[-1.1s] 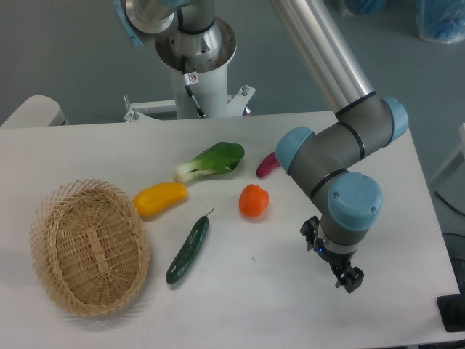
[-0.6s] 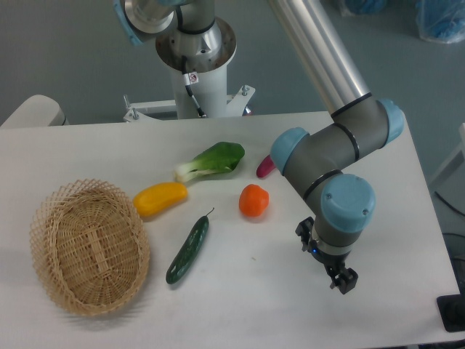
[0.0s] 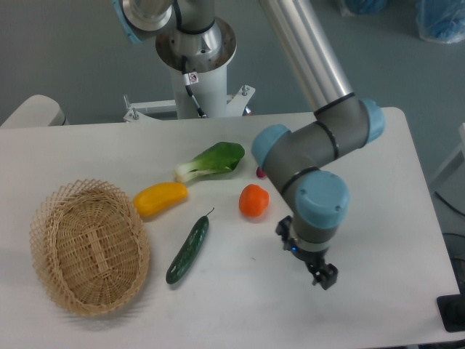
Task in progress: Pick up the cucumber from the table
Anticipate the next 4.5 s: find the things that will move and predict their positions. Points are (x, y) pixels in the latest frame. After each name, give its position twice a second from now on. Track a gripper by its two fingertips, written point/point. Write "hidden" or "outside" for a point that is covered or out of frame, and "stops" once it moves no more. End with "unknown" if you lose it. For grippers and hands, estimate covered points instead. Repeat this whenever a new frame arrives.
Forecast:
dark green cucumber: (188, 249) (188, 249) (188, 249) (188, 249) (188, 249) (194, 254) (220, 263) (251, 267) (265, 268) (267, 268)
gripper: (318, 281)/(291, 249) (262, 272)/(232, 245) (222, 261)/(191, 238) (209, 260)/(179, 239) (201, 259)/(179, 244) (197, 259)/(191, 255) (223, 267)/(217, 263) (257, 272)/(252, 268) (265, 272)/(261, 268) unknown

